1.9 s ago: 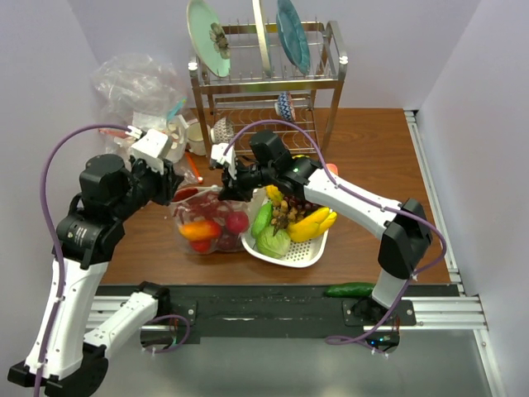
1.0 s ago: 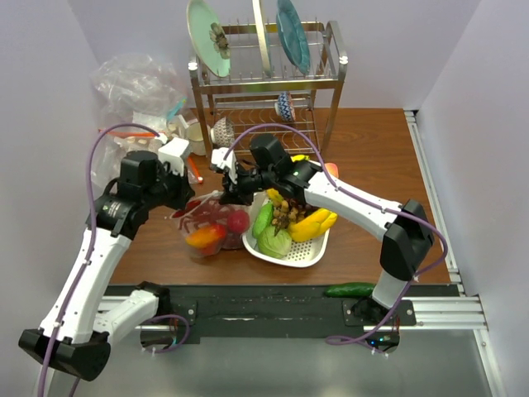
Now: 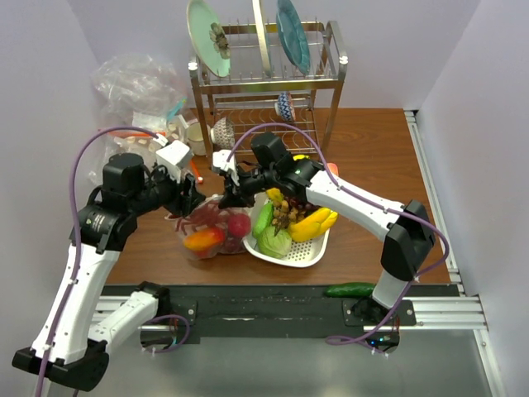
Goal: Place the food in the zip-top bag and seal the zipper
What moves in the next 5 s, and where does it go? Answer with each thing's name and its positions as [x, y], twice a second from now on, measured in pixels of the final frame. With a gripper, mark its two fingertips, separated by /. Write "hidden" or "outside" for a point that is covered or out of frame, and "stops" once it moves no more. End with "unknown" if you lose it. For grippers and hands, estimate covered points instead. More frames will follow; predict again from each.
clear zip-top bag of toy food: [213, 227] [215, 236] [214, 237] [214, 237] [214, 238] [211, 232] [207, 212] [217, 200] [227, 192] [253, 185] [265, 178]
robot's left gripper: [191, 185]/[205, 195] [208, 191]/[217, 202] [203, 195]/[210, 204] [206, 201]/[211, 208] [212, 203]/[216, 209] [197, 183]/[209, 197] [134, 185]/[169, 197] [146, 196]/[176, 210] [162, 196]/[181, 221] [186, 181]/[212, 208] [198, 138]/[227, 158]
robot's right gripper: [219, 205]/[219, 205] [221, 213]/[221, 212] [221, 214]/[221, 214] [222, 215]/[222, 215] [222, 216]/[222, 216] [218, 209]/[218, 209] [215, 190]/[215, 190] [223, 176]/[223, 175] [240, 166]/[240, 166] [262, 166]/[262, 165] [283, 148]/[283, 148]

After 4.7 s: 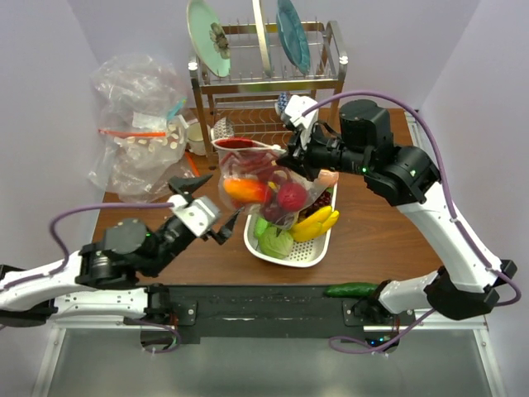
clear zip-top bag of toy food: [265, 181] [264, 176] [262, 170] [260, 177] [260, 183] [260, 186] [260, 189] stops
robot's left gripper: [213, 173]/[242, 203] [198, 131]/[222, 151] [214, 148]/[220, 170] [217, 158]/[219, 175] [216, 156]/[217, 169] [213, 150]/[214, 165] [211, 144]/[213, 160] [211, 144]/[212, 159] [212, 145]/[213, 157] [212, 149]/[212, 151] [212, 148]/[212, 148]
robot's right gripper: [277, 158]/[278, 158] [286, 142]/[286, 142] [279, 143]/[279, 143] [275, 153]/[275, 153] [274, 160]/[274, 159] [273, 162]/[274, 162] [273, 165]/[273, 165] stops

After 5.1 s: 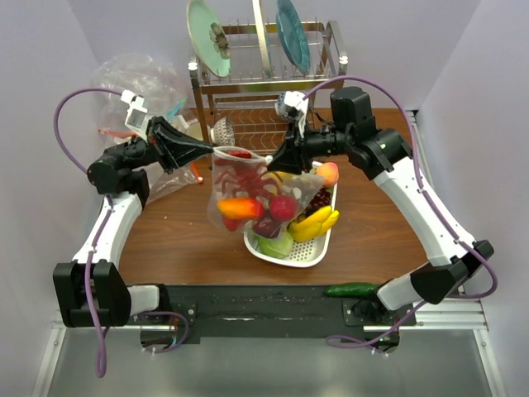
clear zip-top bag of toy food: [258, 193] [250, 193] [246, 193] [246, 193] [244, 194] [243, 196] [245, 195] stops
robot's left gripper: [212, 146]/[212, 146] [212, 147]/[212, 147] [212, 147]/[212, 147] [212, 147]/[212, 147] [215, 148]/[215, 148] [221, 149]/[221, 149] [221, 150]/[221, 150] [221, 152]/[221, 152] [221, 152]/[221, 152] [224, 155]/[224, 155] [226, 155]/[226, 155]
robot's right gripper: [267, 167]/[268, 162] [254, 158]/[255, 149] [246, 153]/[246, 153] [244, 158]/[244, 158] [233, 169]/[233, 169] [236, 173]/[237, 165] [249, 151]/[252, 141] [242, 157]/[244, 149] [245, 159]/[247, 150] [241, 162]/[242, 154] [239, 165]/[241, 155]

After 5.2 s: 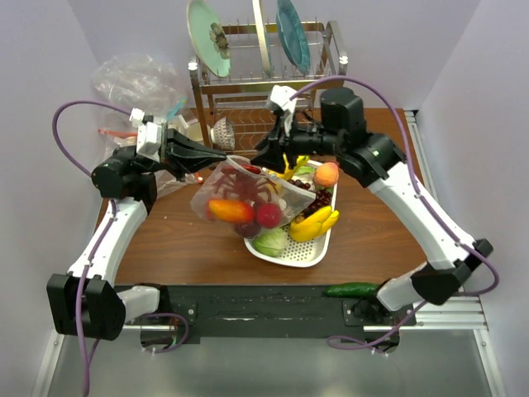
clear zip-top bag of toy food: [249, 197] [248, 197] [247, 197] [255, 198] [257, 197] [256, 198] [255, 198] [255, 196] [260, 193] stops
robot's left gripper: [226, 154]/[226, 154] [225, 155]/[225, 155] [224, 157]/[224, 157] [212, 139]/[215, 154] [214, 122]/[221, 152] [222, 116]/[230, 146] [227, 111]/[234, 143] [267, 115]/[267, 141] [275, 147]/[273, 167] [273, 159]/[272, 171] [270, 162]/[270, 162]
robot's right gripper: [251, 160]/[255, 148] [276, 192]/[280, 180] [272, 187]/[272, 186] [275, 177]/[275, 177] [269, 180]/[269, 180] [264, 181]/[264, 181] [264, 181]/[264, 181] [264, 177]/[264, 177] [268, 175]/[268, 175] stops

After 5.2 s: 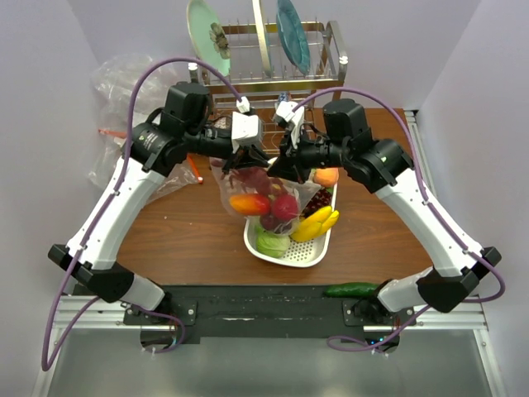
clear zip-top bag of toy food: [264, 193] [271, 197] [275, 199] [275, 198] [273, 198] [271, 200] [273, 202] [272, 203] stops
robot's left gripper: [269, 161]/[269, 161] [267, 167]/[267, 167] [264, 165]/[264, 165] [259, 162]/[259, 162] [259, 162]/[259, 162] [242, 134]/[246, 163] [235, 148]/[241, 178] [234, 162]/[237, 189] [230, 156]/[236, 181] [236, 161]/[238, 172] [239, 160]/[240, 168]
robot's right gripper: [269, 171]/[269, 171] [281, 177]/[281, 177] [285, 175]/[285, 175] [284, 177]/[289, 171] [265, 171]/[265, 169] [267, 174]/[267, 174] [269, 177]/[269, 177] [267, 176]/[267, 175] [262, 177]/[262, 177] stops

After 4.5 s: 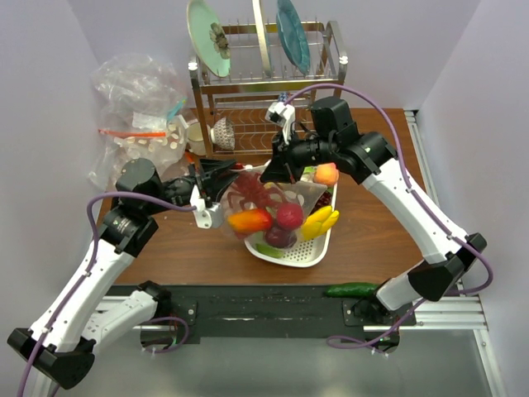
clear zip-top bag of toy food: [268, 206] [269, 203] [274, 201] [291, 201] [304, 197] [294, 196] [279, 198] [276, 197] [276, 200] [276, 206] [272, 210]
robot's left gripper: [236, 162]/[238, 172] [239, 160]/[240, 167] [246, 154]/[247, 161] [258, 158]/[259, 164] [268, 184]/[268, 187] [267, 168]/[269, 186] [223, 125]/[238, 149] [213, 141]/[227, 153] [222, 150]/[230, 161] [229, 172]/[230, 179] [230, 176]/[230, 176]
robot's right gripper: [261, 178]/[261, 178] [262, 175]/[262, 174] [265, 174]/[265, 173] [279, 172]/[279, 172] [275, 177]/[275, 177] [277, 171]/[277, 171] [271, 172]/[271, 172] [270, 171]/[270, 171] [269, 174]/[269, 174] [269, 179]/[269, 179] [271, 183]/[271, 182]

